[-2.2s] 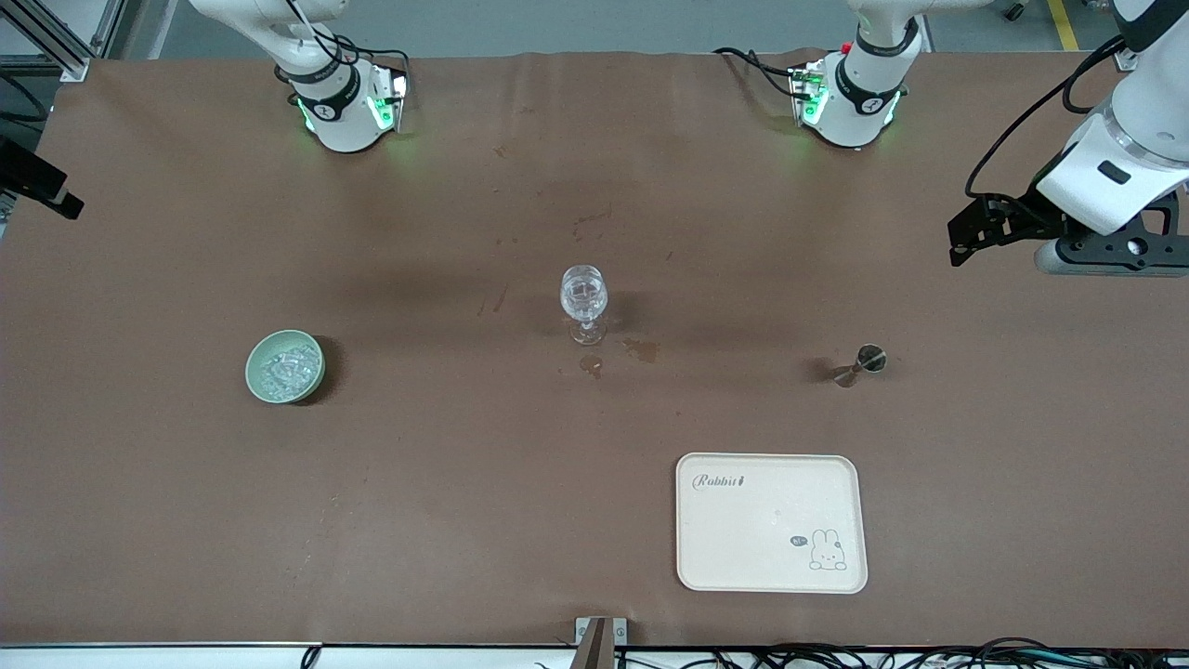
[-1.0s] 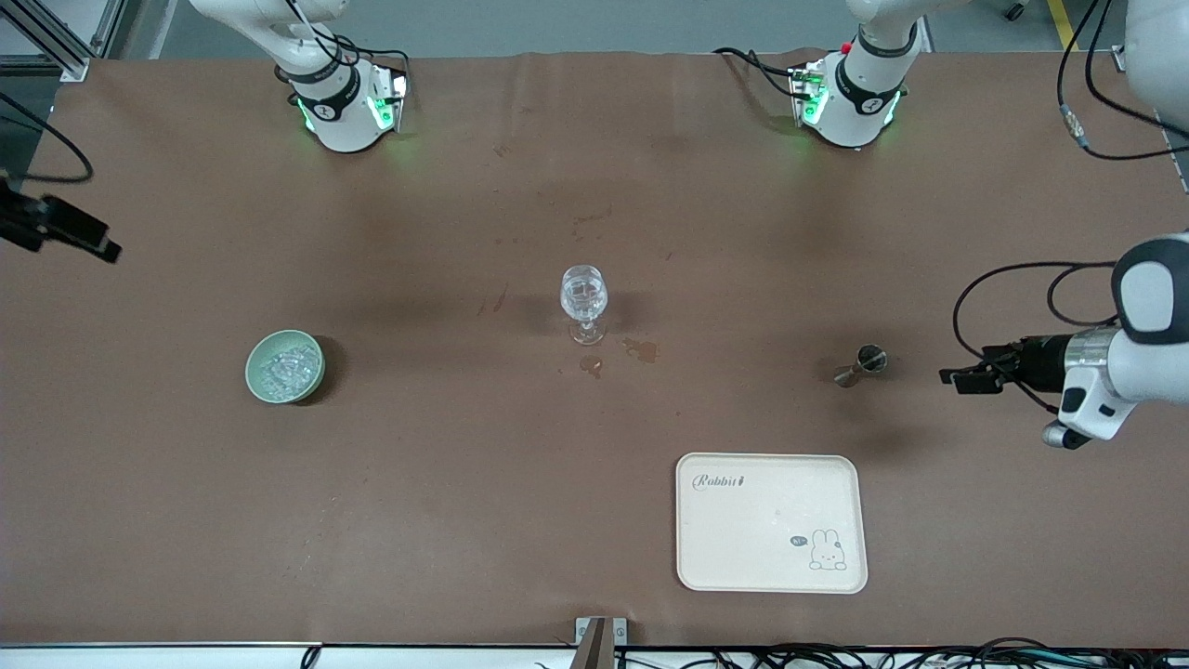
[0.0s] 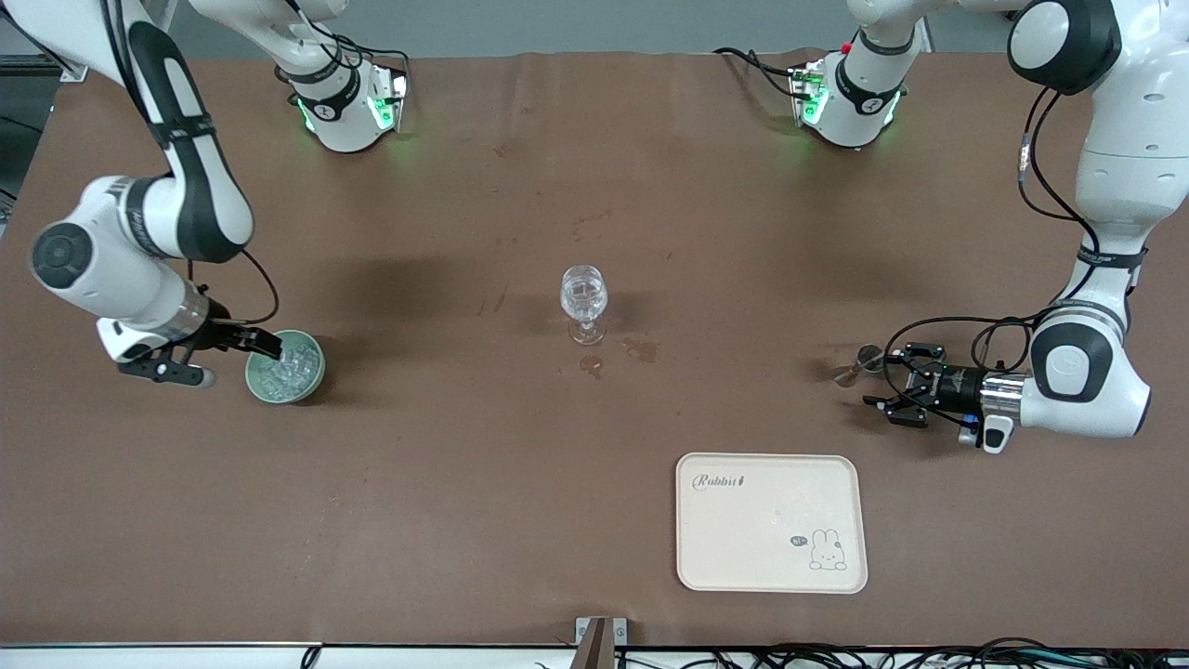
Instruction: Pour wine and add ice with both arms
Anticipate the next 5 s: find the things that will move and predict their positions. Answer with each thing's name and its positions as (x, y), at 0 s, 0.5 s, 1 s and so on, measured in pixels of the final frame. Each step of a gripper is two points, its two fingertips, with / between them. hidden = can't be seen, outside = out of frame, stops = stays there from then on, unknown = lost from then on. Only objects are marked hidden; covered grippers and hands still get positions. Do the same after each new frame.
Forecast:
metal jigger: (862, 366) (862, 366) (847, 366) (831, 366) (812, 365) (754, 345) (695, 326) (655, 305) (621, 281) (606, 270) (602, 274)
clear ice cube: (292, 359) (292, 359) (292, 359) (292, 359) (292, 359) (291, 357) (290, 356) (252, 362) (148, 317) (73, 244) (60, 230)
robot's left gripper: (865, 399)/(876, 359) (851, 388)/(859, 356) (846, 381)/(853, 356) (841, 377)/(844, 367) (800, 374)/(804, 363) (724, 352)/(730, 341) (676, 334)/(682, 322) (663, 327)/(669, 315) (626, 295)/(633, 285) stops
robot's right gripper: (226, 345)/(274, 353) (260, 358)/(297, 363) (271, 360)/(297, 363) (272, 358)/(295, 361) (274, 360)/(296, 363) (277, 359)/(297, 362) (279, 358)/(293, 360) (240, 362)/(255, 364) (125, 326)/(143, 329) (38, 228)/(61, 230) (27, 224)/(51, 226)

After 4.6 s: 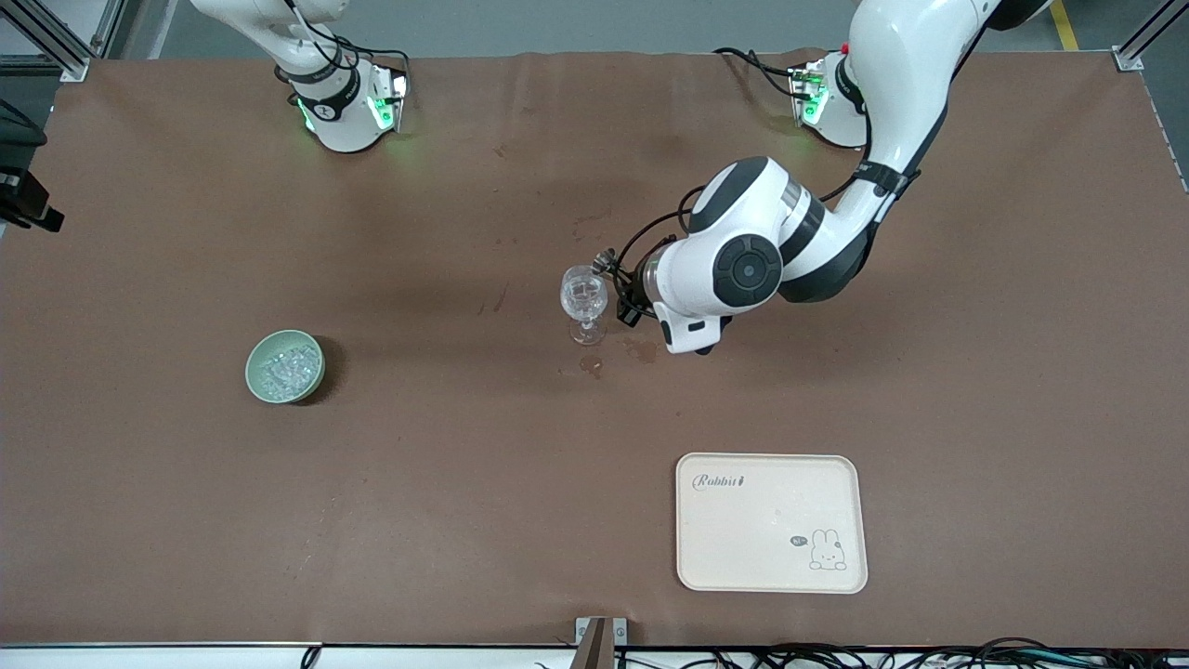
metal jigger: (604, 269) (601, 276) (598, 282) (604, 292) (612, 301) (623, 307) (632, 305) (635, 305) (620, 295) (622, 312) (678, 384)
clear ice cube: (59, 225) (60, 232) (61, 239) (62, 240) (63, 240) (63, 240) (63, 240) (63, 240) (77, 236) (160, 228) hidden
robot's left gripper: (623, 289)/(629, 279) (617, 294)/(623, 283) (616, 303)/(622, 292) (612, 305)/(618, 295) (611, 310)/(617, 299) (617, 310)/(623, 300) (626, 309)/(633, 299) (629, 307)/(636, 297) (618, 296)/(624, 286) (641, 332)/(645, 319) (689, 408)/(690, 394)
robot's right gripper: (35, 221)/(58, 224) (29, 231)/(53, 234) (36, 237)/(59, 240) (37, 237)/(61, 240) (38, 237)/(62, 240) (39, 237)/(62, 240) (39, 237)/(62, 240) (39, 237)/(62, 240) (40, 236)/(63, 239) (120, 229)/(143, 230) (399, 201)/(419, 207)

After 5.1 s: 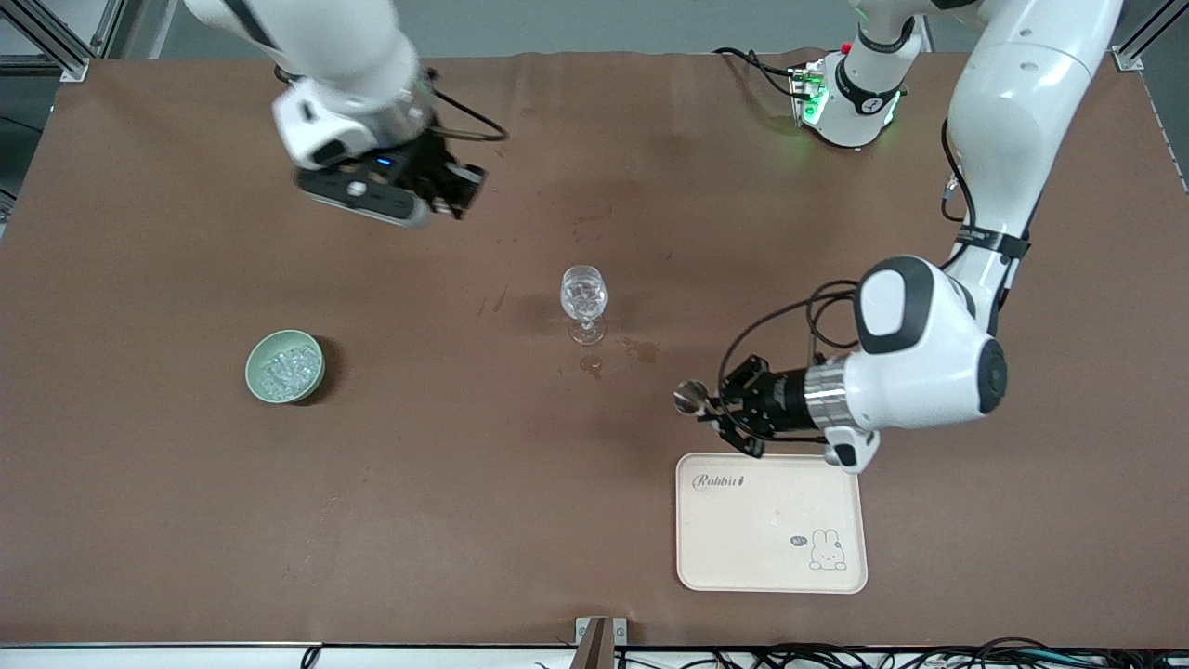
metal jigger: (691, 400) (726, 433) (760, 466) (780, 485) stops
robot's left gripper: (702, 422)/(703, 408) (762, 482)/(759, 469) (768, 495)/(764, 483) (772, 500)/(766, 481) (796, 521)/(779, 467) (840, 480)/(865, 437) (868, 429)/(929, 414) (922, 352)/(1004, 356) (948, 251)/(1033, 258) (986, 235)/(1071, 237) (986, 235)/(1071, 237)
robot's right gripper: (441, 207)/(460, 212) (561, 248)/(577, 254) (571, 263)/(587, 268) (574, 267)/(589, 272) (575, 268)/(591, 274) (575, 269)/(590, 274) (572, 271)/(591, 278) (558, 268)/(605, 285) (433, 259)/(491, 292) (239, 255)/(305, 291) (89, 244)/(166, 267)

